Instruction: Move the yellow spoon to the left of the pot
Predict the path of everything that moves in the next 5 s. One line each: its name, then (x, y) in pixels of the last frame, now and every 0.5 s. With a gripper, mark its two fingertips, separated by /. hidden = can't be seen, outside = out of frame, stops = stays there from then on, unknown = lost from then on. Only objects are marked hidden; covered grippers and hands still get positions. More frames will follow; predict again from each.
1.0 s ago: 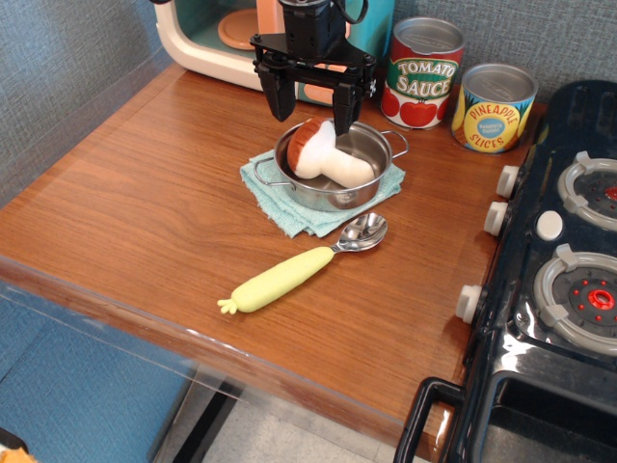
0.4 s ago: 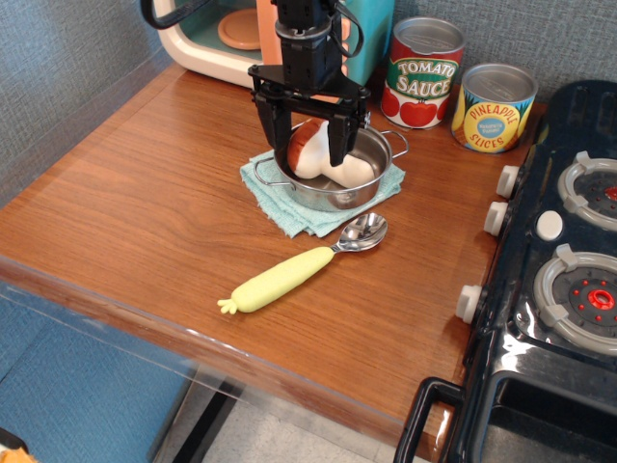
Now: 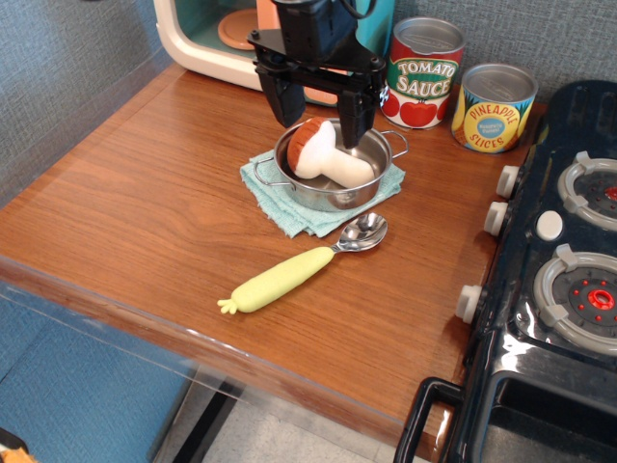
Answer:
spoon with yellow handle: (305, 264) (305, 264) (305, 264) (305, 266) (305, 290) (248, 221) (191, 152) (201, 156) (210, 150) stops
black robot gripper: (288, 126)/(351, 147) (271, 204)/(330, 244) (273, 260)/(322, 305) (284, 262)/(320, 293) (292, 287)/(321, 309) (236, 219)/(265, 233) (180, 151)/(208, 158) (186, 154)/(214, 163) (195, 149)/(225, 159) (176, 140)/(223, 156) (161, 133)/(217, 150)

